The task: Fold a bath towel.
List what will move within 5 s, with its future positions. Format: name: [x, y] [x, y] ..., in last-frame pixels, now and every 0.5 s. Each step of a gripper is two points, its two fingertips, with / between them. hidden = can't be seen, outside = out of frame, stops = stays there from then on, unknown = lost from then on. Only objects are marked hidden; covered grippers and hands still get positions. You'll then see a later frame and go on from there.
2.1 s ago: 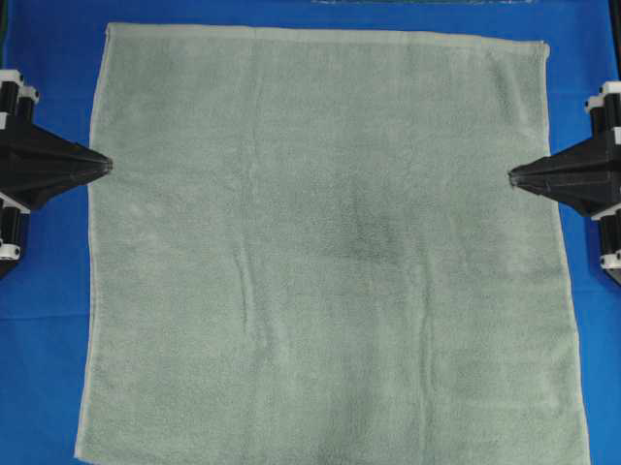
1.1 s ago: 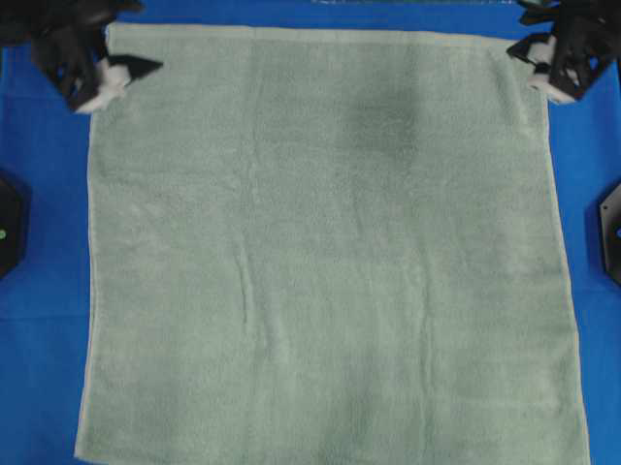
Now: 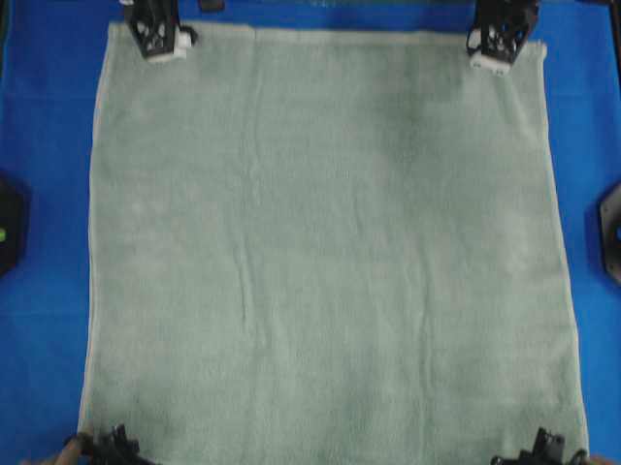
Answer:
pale green bath towel: [327, 252] [327, 252] [328, 275] [330, 297] [330, 319] [331, 341] [331, 352] stops
robot's left gripper: outside/[195, 42] [189, 32]/[190, 40] [166, 15]/[167, 23] [155, 173]/[157, 181] [161, 385]/[161, 394] [182, 447]/[181, 457] [177, 461]/outside [176, 393]/[168, 458] [150, 256]/[155, 316] [142, 220]/[150, 272] [150, 238]/[154, 263]
robot's right gripper: [466, 54]/[477, 14] [473, 48]/[478, 30] [495, 37]/[503, 17] [489, 201]/[495, 181] [516, 404]/[518, 380] outside/[542, 462] outside outside/[536, 406] [533, 306]/[557, 252] [528, 276]/[552, 229] [520, 268]/[531, 246]

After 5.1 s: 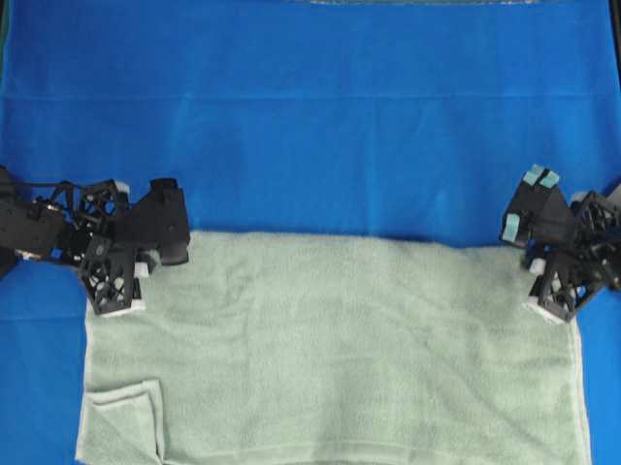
pale green bath towel: [331, 353] [328, 299] [335, 210] [368, 199] [412, 238] [406, 275] [334, 245] [321, 239] [316, 236] stops
robot's left gripper: [151, 246]/[153, 259] [123, 224]/[127, 239] [104, 239]/[107, 258] [181, 372]/[181, 393] [231, 448]/outside [193, 388]/[194, 409] [115, 271]/[121, 285] [91, 228]/[116, 281] [86, 222]/[114, 278] [93, 217]/[119, 274] [93, 217]/[120, 274]
robot's right gripper: [520, 267]/[530, 247] [523, 222]/[535, 198] [539, 62]/[563, 34] outside outside [572, 45]/[601, 20] [434, 21]/[451, 1] [395, 11]/outside [476, 49]/[521, 3] [487, 94]/[526, 51] [481, 115]/[516, 77]

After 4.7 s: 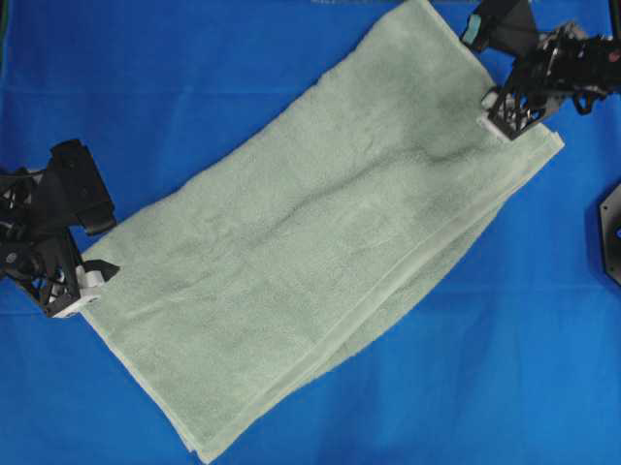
pale green bath towel: [316, 236] [316, 236] [305, 243] [293, 249] [262, 267] stops
robot's left gripper: [93, 217]/[119, 274] [93, 217]/[119, 274] [93, 217]/[119, 274] [94, 217]/[120, 274] [94, 217]/[119, 274] [94, 217]/[119, 275] [97, 216]/[117, 276] [154, 297]/[115, 353] [170, 372]/[124, 411] [188, 363]/[145, 397] [174, 364]/[165, 372]
robot's right gripper: [480, 109]/[515, 68] [485, 116]/[512, 90] [500, 107]/[517, 91] [437, 134]/[453, 115] [306, 261]/[316, 235] [296, 273]/[305, 247] [302, 322]/[316, 266] [329, 249]/[348, 190] [334, 225]/[355, 168] [337, 225]/[358, 168] [343, 226]/[364, 170]

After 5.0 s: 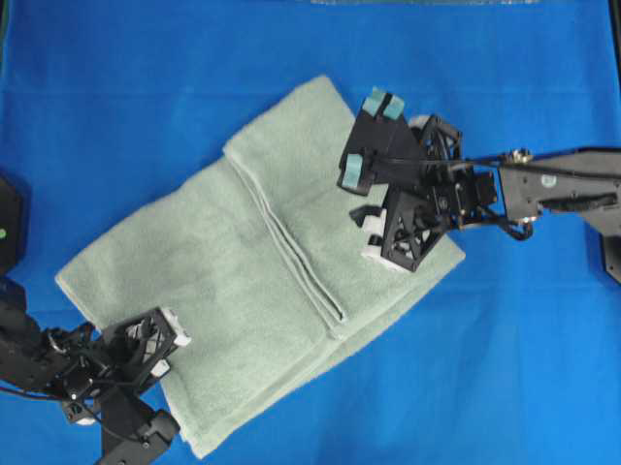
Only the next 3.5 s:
pale green bath towel: [260, 266] [275, 248] [331, 211] stops
robot's left gripper: [174, 365]/[164, 373] [205, 294]/[195, 301] [386, 185]/[373, 189] [411, 189]/[400, 197] [417, 152]/[385, 201] [294, 172]/[284, 239] [131, 144]/[123, 216] [73, 165]/[63, 228]
robot's right gripper: [342, 226]/[363, 170] [368, 223]/[389, 167] [476, 199]/[502, 149] [485, 194]/[511, 143] [476, 194]/[500, 143] [457, 175]/[480, 117] [468, 164]/[484, 96] [536, 171]/[548, 107]

